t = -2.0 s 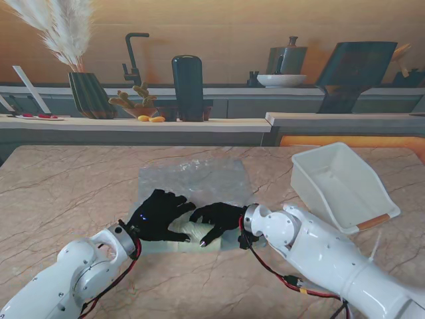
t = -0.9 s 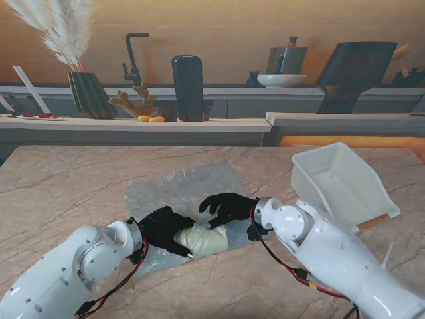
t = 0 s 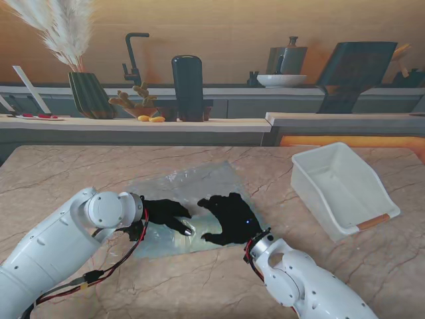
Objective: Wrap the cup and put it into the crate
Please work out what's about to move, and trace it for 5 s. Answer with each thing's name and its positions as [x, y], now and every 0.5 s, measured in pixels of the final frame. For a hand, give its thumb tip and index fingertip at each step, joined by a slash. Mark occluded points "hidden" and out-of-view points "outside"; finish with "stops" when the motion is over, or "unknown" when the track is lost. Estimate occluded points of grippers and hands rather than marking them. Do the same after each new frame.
pale green cup: [200, 235] [199, 231] [203, 231] [208, 225] [209, 225] [210, 225] [208, 222] [207, 217] [206, 213] [206, 215] [207, 211]
translucent blue plastic wrap: [193, 211] [195, 208] [191, 212] [192, 211] [196, 212] [201, 213] [202, 212] [202, 210] stops
left robot hand: [190, 233]/[191, 216] [189, 217]/[189, 209] [189, 227]/[195, 203] [189, 236]/[197, 208] [189, 235]/[198, 210] [191, 233]/[199, 210] [189, 220]/[193, 204] [188, 215]/[192, 200] [193, 228]/[203, 203] [198, 228]/[209, 205] [200, 217]/[207, 200]
right robot hand: [203, 238]/[198, 203] [199, 245]/[189, 211] [202, 245]/[193, 215] [209, 233]/[201, 209] [207, 226]/[200, 199] [202, 222]/[196, 190] [207, 228]/[195, 198] [210, 230]/[194, 202] [207, 225]/[192, 199] [209, 224]/[196, 199] [209, 224]/[201, 193]

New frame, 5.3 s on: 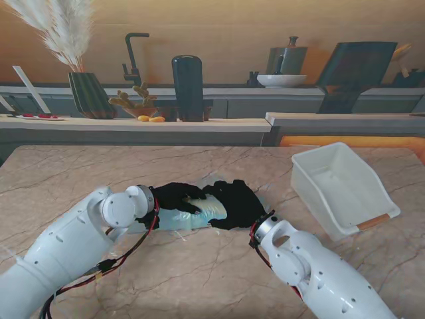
pale green cup: [207, 209] [203, 209] [202, 205] [205, 206] [207, 206] [206, 211] [203, 218] [200, 225] [198, 224] stops
translucent blue plastic wrap: [199, 208] [195, 211] [194, 210] [194, 212] [194, 214] [192, 222] [189, 231] [186, 240] [185, 235] [185, 230] [184, 225]
left robot hand: [200, 212]/[205, 197] [195, 201]/[201, 195] [193, 219]/[201, 197] [192, 217]/[198, 196] [191, 214]/[196, 195] [192, 223]/[195, 200] [193, 233]/[194, 207] [194, 243]/[193, 213] [194, 231]/[192, 209] [194, 219]/[191, 205] [194, 208]/[190, 202]
right robot hand: [209, 223]/[203, 190] [208, 221]/[197, 195] [205, 218]/[191, 194] [209, 218]/[198, 191] [213, 217]/[206, 188] [214, 221]/[205, 194] [214, 226]/[202, 202] [214, 231]/[200, 209] [211, 233]/[198, 207] [207, 234]/[197, 206] [203, 235]/[195, 204]

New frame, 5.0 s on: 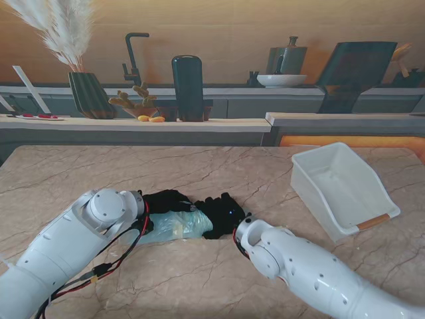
pale green cup: [195, 224] [195, 220] [195, 217] [196, 215] [218, 179] [287, 148] [315, 162] [340, 175] [334, 180] [334, 186] [336, 193]
translucent blue plastic wrap: [184, 225] [181, 222] [178, 219] [185, 215] [199, 174] [271, 138] [302, 153] [330, 167] [327, 170] [327, 173] [333, 180]
left robot hand: [194, 208]/[190, 202] [190, 214]/[191, 200] [186, 220]/[191, 197] [166, 200]/[165, 177] [153, 193]/[149, 169] [159, 198]/[158, 175] [163, 199]/[162, 177] [166, 199]/[166, 178] stops
right robot hand: [203, 235]/[195, 204] [203, 234]/[196, 202] [202, 232]/[196, 199] [206, 234]/[204, 199] [224, 201]/[230, 162] [289, 174]/[307, 138] [313, 186]/[336, 156] [334, 198]/[362, 173] [328, 199]/[354, 177] [330, 204]/[353, 182] [330, 204]/[354, 187]

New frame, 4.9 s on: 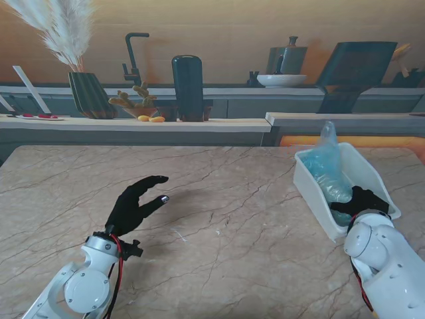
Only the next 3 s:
pale green cup: [335, 192] [339, 199] [340, 200] stops
translucent blue plastic wrap: [332, 179] [337, 183] [339, 184] stops
left robot hand: [168, 198]/[168, 179] [167, 197]/[167, 177] [168, 199]/[169, 179] [168, 199]/[171, 178] [169, 202]/[173, 175] [168, 218]/[170, 178] [169, 227]/[172, 182]
right robot hand: [330, 205]/[353, 188] [332, 196]/[360, 179] [315, 179]/[341, 156] [289, 169]/[311, 141] [234, 187]/[241, 154] [227, 214]/[232, 170] [226, 227]/[226, 178]

